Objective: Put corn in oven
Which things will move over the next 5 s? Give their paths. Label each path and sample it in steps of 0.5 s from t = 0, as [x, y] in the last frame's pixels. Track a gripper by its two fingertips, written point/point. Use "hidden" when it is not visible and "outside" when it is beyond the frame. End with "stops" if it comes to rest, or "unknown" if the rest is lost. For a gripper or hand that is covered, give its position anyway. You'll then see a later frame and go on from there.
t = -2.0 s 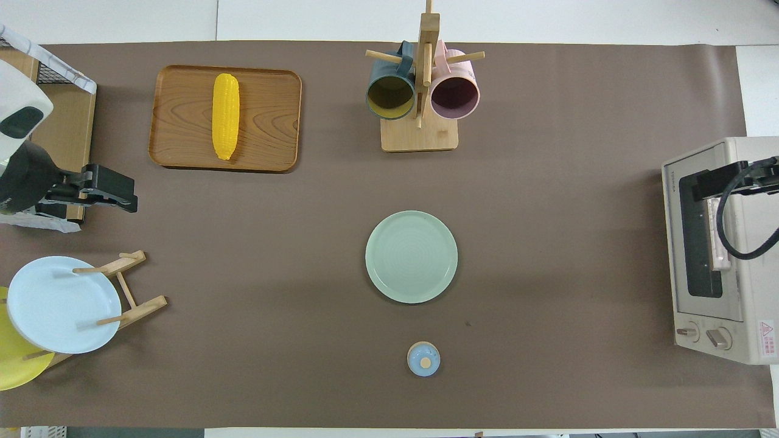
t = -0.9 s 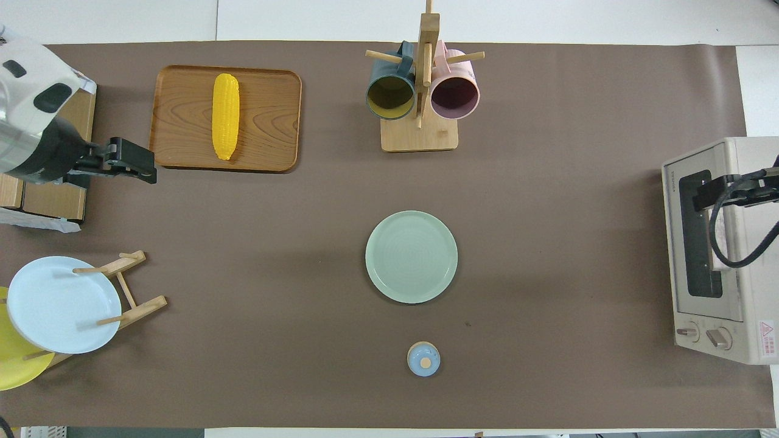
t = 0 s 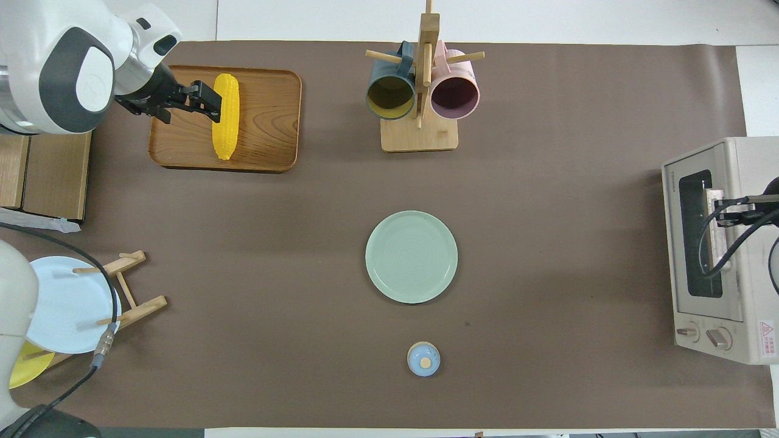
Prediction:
yellow corn cob: [225, 116] [225, 116] [225, 116] [225, 116] [224, 117] [221, 115] [254, 177] [340, 255] [392, 268] [417, 263] [415, 258]
oven door with glass window: [702, 230] [702, 230] [696, 230] [691, 231] [676, 232] [657, 233] [639, 236] stops
robot's left gripper: [221, 110]/[177, 112] [227, 101]/[185, 101] [238, 105]/[198, 103] [241, 108]/[202, 105] [235, 108]/[211, 107] [228, 101]/[202, 103] [277, 173]/[246, 177] [366, 243]/[337, 246] [420, 252]/[394, 255] [427, 246]/[402, 249] [427, 239]/[384, 243]
robot's right gripper: [728, 222]/[728, 222] [719, 231]/[718, 231] [717, 235]/[716, 235] [708, 235]/[708, 235] [666, 236]/[666, 236] [613, 232]/[613, 232] [591, 229]/[590, 229] [576, 225]/[575, 225] [570, 211]/[555, 212] [586, 210]/[542, 213] [586, 209]/[541, 212]

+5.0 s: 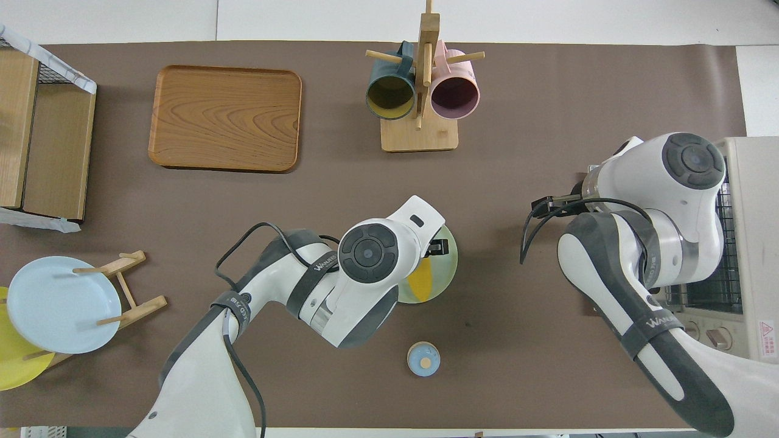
yellow corn cob: [415, 258] [409, 257] [411, 257] [411, 257] [411, 257] [412, 257] [437, 252] [522, 221] hidden hidden hidden
light green plate: [411, 257] [411, 257] [411, 257] [411, 257] [411, 257] [412, 257] [436, 253] [521, 224] hidden hidden [687, 232]
robot's left gripper: [429, 241]/[386, 245] [325, 196]/[275, 210] [188, 180]/[132, 195] [145, 221]/[82, 231] [141, 206]/[78, 217] [141, 201]/[78, 207] [134, 201]/[70, 207] [135, 201]/[71, 207] [132, 201]/[69, 208] [127, 201]/[63, 208] [124, 201]/[59, 208]
robot's right gripper: [586, 209]/[541, 212] [574, 203]/[527, 208] [461, 223]/[412, 226] [369, 248]/[326, 253] [372, 248]/[351, 251] [372, 263]/[364, 265] [392, 262]/[391, 262] [491, 226]/[490, 226] [596, 252]/[595, 252] [643, 243]/[642, 244] [656, 247]/[655, 247]

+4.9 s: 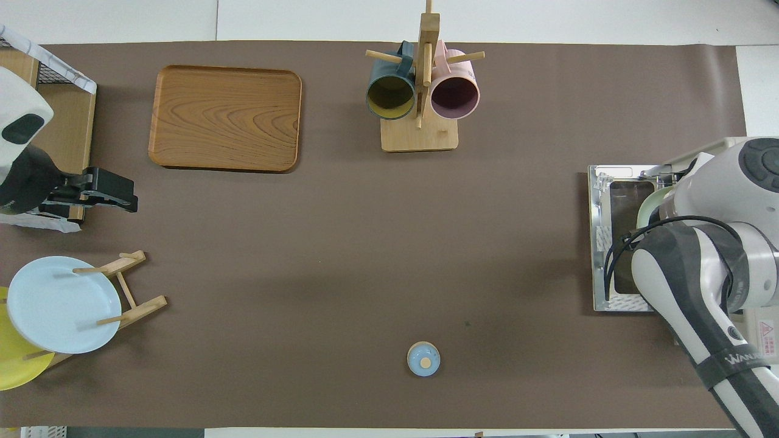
light green plate: [685, 232] [694, 230] [696, 231] hidden [705, 232] [705, 232] [705, 232] hidden [739, 232] stops
oven door with glass window: [633, 238] [633, 238] [633, 238] [633, 238] [633, 238] [633, 238] [642, 236] [665, 234] [692, 231] [702, 230] [702, 230]
robot's right gripper: [657, 246]/[655, 247] [658, 248]/[651, 250] [656, 238]/[643, 243] [588, 223]/[587, 223] [579, 229]/[578, 229] [585, 234]/[585, 234] [596, 236]/[596, 237] [677, 230]/[677, 230] [710, 229]/[710, 229] [748, 216]/[732, 223] [766, 181]/[706, 199]

